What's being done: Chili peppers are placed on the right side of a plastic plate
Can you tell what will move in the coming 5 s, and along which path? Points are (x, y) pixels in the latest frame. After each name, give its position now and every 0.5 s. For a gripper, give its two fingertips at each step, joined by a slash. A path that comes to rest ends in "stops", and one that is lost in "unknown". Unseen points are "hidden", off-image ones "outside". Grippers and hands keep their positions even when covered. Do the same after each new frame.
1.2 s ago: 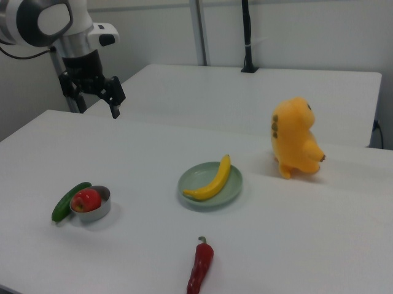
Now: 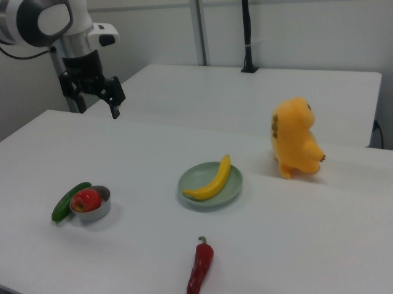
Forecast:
red chili pepper: (200, 268) (200, 268) (200, 268) (200, 268) (200, 268) (202, 267) (203, 266) (205, 263) (210, 248) (221, 197) (241, 186)
gripper: (116, 117)/(86, 112) (107, 131)/(76, 126) (118, 165)/(87, 157) (159, 211)/(128, 201) (203, 246)/(168, 235) (220, 261)/(187, 252) (219, 276)/(188, 267) (210, 278)/(198, 275) (215, 262)/(204, 259) (224, 211)/(213, 208) (248, 187)/(237, 183)

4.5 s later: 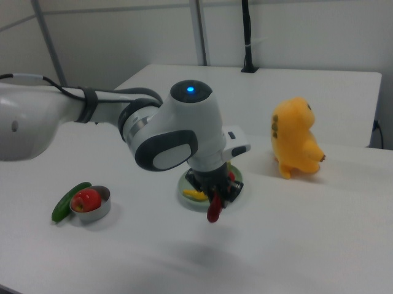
red chili pepper: (222, 194) (242, 185) (253, 184) (255, 188) stops
gripper: (225, 208)/(214, 205) (249, 187)/(239, 184) (260, 198)/(250, 195) (259, 198)/(247, 195) (273, 193)/(244, 185) (275, 162)/(245, 154) (248, 136)/(218, 122) (180, 112)/(156, 93) (121, 107)/(101, 94) (101, 119)/(77, 111) (129, 116)/(100, 111)

